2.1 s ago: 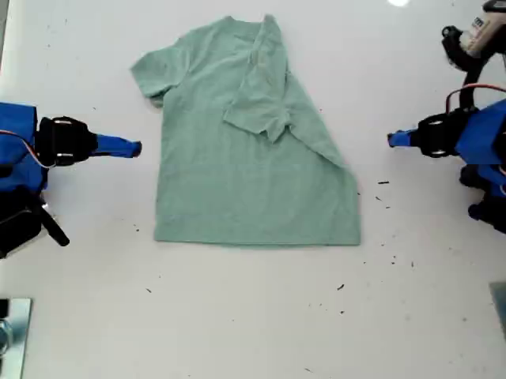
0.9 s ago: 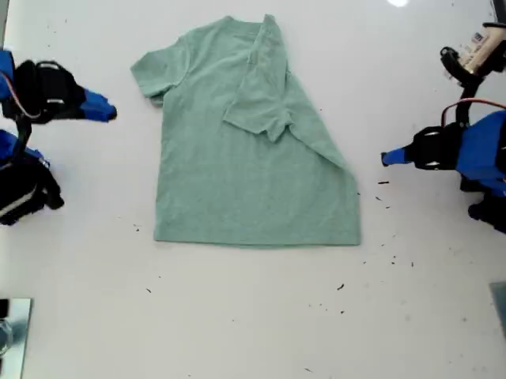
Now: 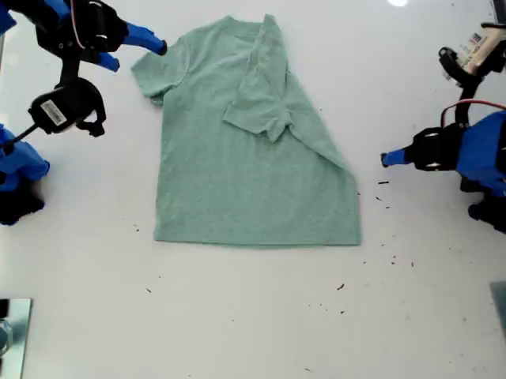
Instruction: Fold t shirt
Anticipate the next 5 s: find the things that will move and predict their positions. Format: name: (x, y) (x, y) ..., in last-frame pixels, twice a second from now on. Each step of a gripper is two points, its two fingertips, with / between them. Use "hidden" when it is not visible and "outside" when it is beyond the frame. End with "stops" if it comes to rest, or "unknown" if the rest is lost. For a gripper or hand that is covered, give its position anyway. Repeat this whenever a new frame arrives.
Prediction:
green t-shirt: (242, 147) (242, 147) (239, 146) (242, 148) (249, 153) (250, 153) (250, 153) (250, 153) (250, 153) (253, 153) (262, 152)
robot's left gripper: (133, 64)/(165, 56) (140, 74)/(166, 68) (151, 79)/(152, 79) (164, 47)/(165, 47) (238, 82)/(239, 82) (238, 64)/(262, 62) (162, 112)/(163, 112) (135, 157)/(135, 157) stops
robot's right gripper: (390, 160)/(387, 160) (389, 163)/(387, 163) (389, 163)/(387, 163) (389, 163)/(387, 163) (389, 164)/(387, 164) (389, 165)/(386, 165) (388, 165)/(386, 165) (401, 157)/(398, 158) (377, 162)/(350, 174) (361, 200)/(338, 210) (367, 202)/(367, 202)

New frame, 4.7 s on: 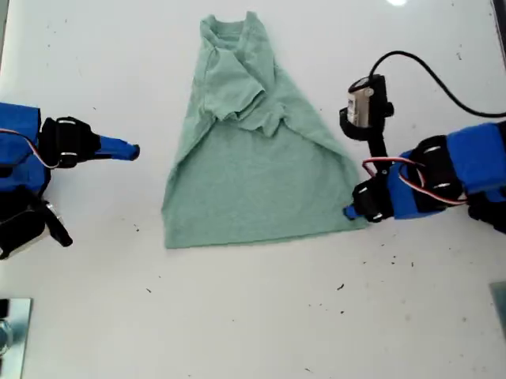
green t-shirt: (255, 152) (264, 152) (254, 150) (245, 150) (243, 152) stops
robot's left gripper: (136, 160)/(136, 160) (136, 160)/(136, 160) (136, 159)/(136, 159) (136, 159)/(136, 159) (136, 159)/(136, 159) (136, 159)/(136, 159) (133, 166)/(133, 166) (146, 176)/(152, 177) (153, 180)/(185, 184) (162, 213)/(178, 217) (156, 184)/(156, 185)
robot's right gripper: (358, 205)/(353, 207) (376, 191)/(375, 191) (338, 189)/(338, 190) (260, 217)/(259, 218) (279, 208)/(267, 225) (378, 159)/(376, 160) (389, 158)/(387, 158) (387, 156)/(385, 157) stops

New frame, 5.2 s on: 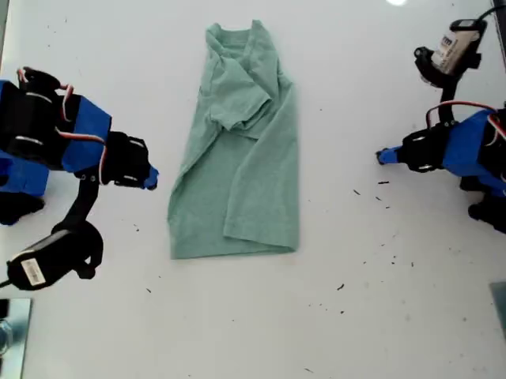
green t-shirt: (239, 151) (239, 151) (237, 151) (229, 149) (228, 145) (245, 145) (251, 145) stops
robot's left gripper: (155, 183)/(155, 183) (159, 176)/(185, 178) (167, 198)/(191, 202) (166, 198)/(167, 198) (179, 175)/(179, 176) (282, 205)/(299, 210) (254, 144)/(279, 145) (143, 150)/(150, 149) (137, 172)/(137, 171) (179, 182)/(190, 184) (210, 222)/(238, 235)
robot's right gripper: (384, 153)/(382, 154) (384, 153)/(382, 154) (384, 153)/(382, 154) (384, 153)/(382, 153) (384, 152)/(382, 153) (384, 152)/(382, 153) (384, 153)/(382, 153) (384, 153)/(382, 153) (384, 153)/(382, 154) (341, 168)/(330, 176) (291, 212)/(265, 234)

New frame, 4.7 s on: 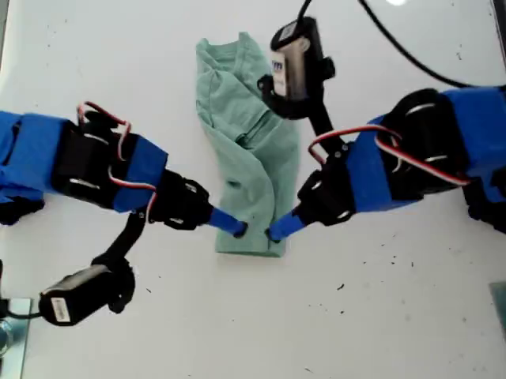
green t-shirt: (251, 145) (251, 145) (249, 146) (251, 165) (254, 182) (250, 152) (249, 147) stops
robot's left gripper: (207, 215)/(234, 226) (212, 221)/(241, 233) (229, 220)/(231, 221) (234, 254)/(235, 255) (237, 280)/(237, 281) (236, 120)/(242, 121) (169, 39)/(193, 33) (121, 121)/(122, 121) (136, 170)/(139, 169) (136, 175)/(140, 174) (136, 175)/(140, 174)
robot's right gripper: (301, 194)/(277, 217) (284, 218)/(258, 239) (281, 222)/(274, 227) (276, 256)/(274, 260) (267, 267)/(265, 270) (274, 111)/(255, 118) (383, 36)/(354, 33) (395, 125)/(383, 124) (389, 160)/(386, 160) (327, 167)/(325, 168) (251, 172)/(249, 174)

